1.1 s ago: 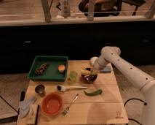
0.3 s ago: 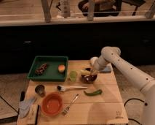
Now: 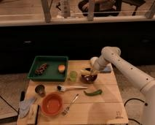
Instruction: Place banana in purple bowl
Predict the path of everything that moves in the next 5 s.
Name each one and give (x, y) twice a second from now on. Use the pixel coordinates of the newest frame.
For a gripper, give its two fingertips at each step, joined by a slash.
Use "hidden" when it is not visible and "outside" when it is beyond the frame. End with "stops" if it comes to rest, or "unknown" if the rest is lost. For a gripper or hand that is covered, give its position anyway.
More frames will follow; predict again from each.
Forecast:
yellow banana: (89, 72) (89, 72) (89, 72) (89, 73) (90, 75) (90, 76) stops
robot gripper: (92, 75)/(90, 71) (92, 75)/(91, 71) (92, 75)/(91, 71) (93, 76)/(91, 70) (96, 78)/(90, 66) (97, 78)/(89, 64) stops

